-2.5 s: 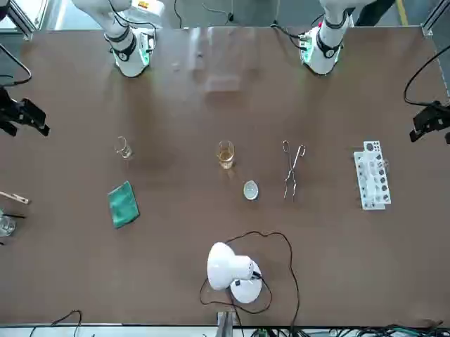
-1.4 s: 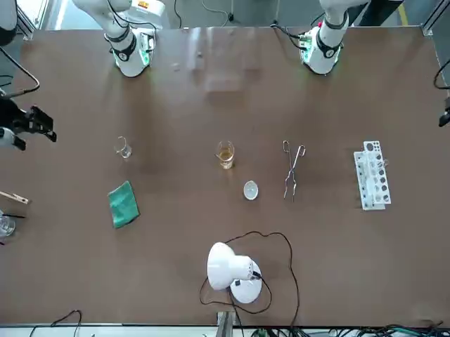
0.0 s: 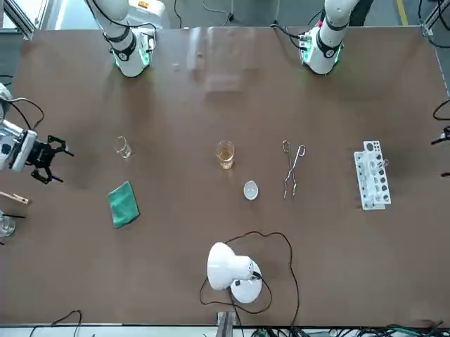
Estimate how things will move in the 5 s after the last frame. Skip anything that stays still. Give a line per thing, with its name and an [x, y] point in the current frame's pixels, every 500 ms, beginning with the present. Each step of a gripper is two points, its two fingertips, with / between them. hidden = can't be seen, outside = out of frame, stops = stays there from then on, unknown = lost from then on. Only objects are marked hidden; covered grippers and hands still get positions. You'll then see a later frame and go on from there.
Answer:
left gripper: [73, 155]/[63, 182] [86, 149]/[78, 175] [103, 140]/[100, 164] [110, 134]/[107, 157] [114, 132]/[111, 156] [120, 131]/[116, 155] [124, 133]/[119, 157] [126, 136]/[121, 161] [128, 138]/[122, 163] [130, 139]/[124, 163] [131, 140]/[126, 164]
right gripper: [431, 143]/[441, 175] [404, 150]/[411, 180] [384, 156]/[390, 185] [378, 152]/[382, 180] [376, 154]/[380, 177] [376, 159]/[380, 175] [375, 161]/[378, 176] [375, 164]/[377, 174] [375, 166]/[377, 173] [378, 164]/[379, 171] [380, 160]/[382, 168]

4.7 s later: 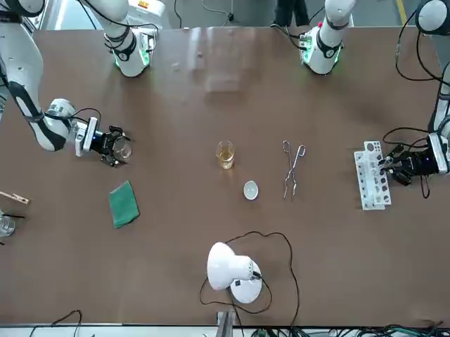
small clear glass beaker: [123, 147] [123, 147] [123, 147] [123, 148] [124, 149] [127, 151] [134, 157] [146, 162] [160, 164] [169, 160] [175, 156]
glass test tube: [381, 165] [384, 164] [387, 163] [386, 165] [385, 167] [356, 183] [313, 184] [280, 172] [262, 162] [247, 152] [245, 150]
left gripper: [131, 140]/[125, 164] [131, 140]/[127, 164] [132, 142]/[129, 164] [133, 144]/[130, 162] [133, 147]/[131, 160] [137, 149]/[134, 161] [144, 155]/[140, 166] [156, 161]/[152, 172] [169, 162]/[166, 174] [179, 159]/[176, 171] [185, 154]/[182, 166]
right gripper: [379, 162]/[381, 169] [380, 159]/[382, 166] [383, 159]/[385, 166] [381, 161]/[383, 169] [379, 164]/[381, 172] [351, 176]/[350, 186] [309, 179]/[309, 188] [277, 168]/[277, 176] [258, 159]/[259, 166] [243, 149]/[244, 156] [238, 146]/[239, 154]

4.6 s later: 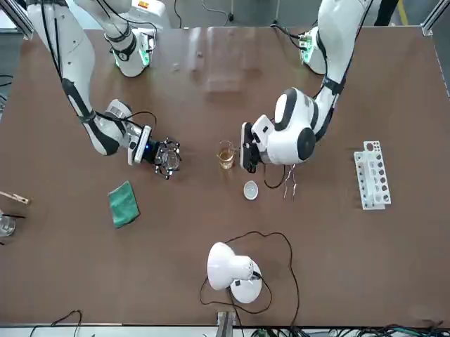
small clear glass beaker: [171, 159] [176, 155] [181, 151] [185, 147] [186, 146] [188, 144] [190, 143] stops
left gripper: [181, 158]/[178, 170] [186, 153]/[183, 165] [191, 148]/[188, 160] [194, 144]/[192, 156] [195, 143]/[194, 154] [197, 142]/[196, 153] [198, 140]/[197, 152] [199, 138]/[198, 150] stops

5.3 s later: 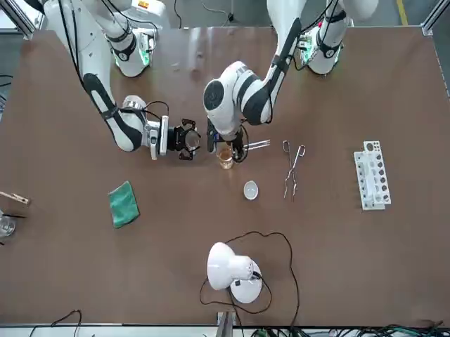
small clear glass beaker: [193, 140] [193, 140] [194, 137] [202, 130] [209, 126] [217, 124] [225, 121] [227, 123] [228, 125] stops
glass test tube: [250, 146] [250, 145] [247, 157] [281, 172] [317, 169] [352, 162] [387, 155] [389, 159] [388, 163] stops
left gripper: [201, 136]/[200, 147] [202, 135]/[200, 147] [203, 132]/[202, 144] [209, 123]/[209, 135] [217, 119]/[217, 131] [225, 115]/[225, 128] [233, 112]/[233, 124] [236, 114]/[236, 126] [237, 115]/[237, 127] stops
right gripper: [237, 145]/[238, 153] [237, 145]/[238, 153] [238, 154]/[239, 161] [269, 169]/[270, 178] [308, 166]/[308, 175] [346, 157]/[346, 167] [385, 149]/[384, 158] [390, 151]/[391, 159] [389, 155]/[390, 163] [387, 161]/[388, 168] [387, 159]/[389, 166]

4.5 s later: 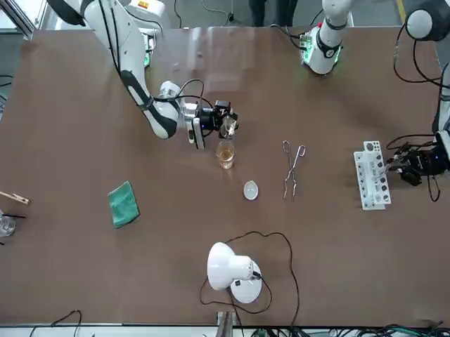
small clear glass beaker: [229, 126] [229, 127] [229, 127] [229, 128] [229, 129] [228, 130] [227, 132] [227, 133] stops
glass test tube: [386, 167] [387, 166] [388, 164] [388, 160] [387, 157] [386, 158] [385, 162] [383, 164] [380, 165] stops
left gripper: [238, 117]/[237, 128] [238, 117]/[237, 128] [238, 118]/[238, 128] [238, 118]/[238, 129] [237, 120]/[237, 130] [236, 121]/[237, 130] [236, 123]/[236, 132] [235, 124]/[236, 132] [235, 125]/[236, 133] stops
right gripper: [387, 161]/[388, 168] [387, 159]/[389, 166] [388, 156]/[390, 163] [388, 151]/[390, 159] [388, 149]/[390, 156] [387, 150]/[389, 158] [387, 154]/[389, 162] [384, 157]/[386, 164] [379, 161]/[381, 168] [376, 163]/[378, 170] [375, 163]/[377, 172]

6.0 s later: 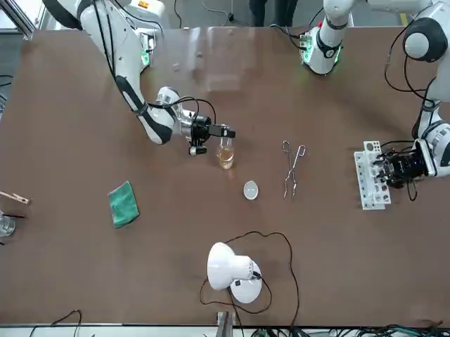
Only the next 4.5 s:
small clear glass beaker: [226, 137] [226, 138] [225, 137] [225, 137] [226, 136] [226, 131] [222, 127] [205, 131] [176, 139] [150, 138]
left gripper: [235, 132]/[235, 136] [234, 134]/[234, 137] [234, 134]/[234, 138] [235, 131]/[234, 137] [235, 128]/[234, 137] [236, 121]/[235, 131] [232, 116]/[231, 129] [215, 122]/[214, 135] [186, 131]/[185, 144] [159, 130]/[160, 142]
right gripper: [373, 163]/[375, 177] [383, 153]/[392, 182] [400, 140]/[407, 170] [388, 149]/[397, 182] [375, 158]/[387, 194] [370, 157]/[389, 186] [382, 156]/[408, 179] [390, 158]/[419, 178] [395, 158]/[426, 173] [404, 157]/[436, 164]

